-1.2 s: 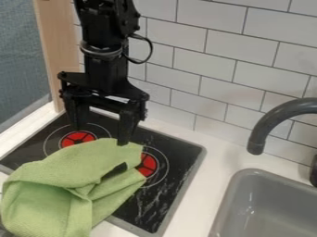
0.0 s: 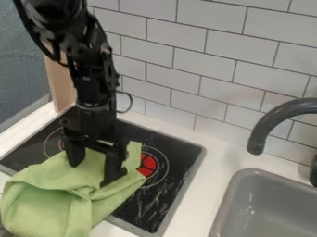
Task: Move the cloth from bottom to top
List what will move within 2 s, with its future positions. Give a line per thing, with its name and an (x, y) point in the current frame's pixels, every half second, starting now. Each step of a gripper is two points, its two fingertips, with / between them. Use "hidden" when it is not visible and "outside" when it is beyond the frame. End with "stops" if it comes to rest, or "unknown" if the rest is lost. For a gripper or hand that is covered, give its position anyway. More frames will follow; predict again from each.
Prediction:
green cloth: (68, 189) (79, 181) (90, 174) (101, 166) (103, 165)
black robot gripper: (75, 166)/(109, 183) (87, 156)/(120, 171) (98, 146)/(130, 160) (110, 136)/(141, 148) (112, 134)/(144, 144)

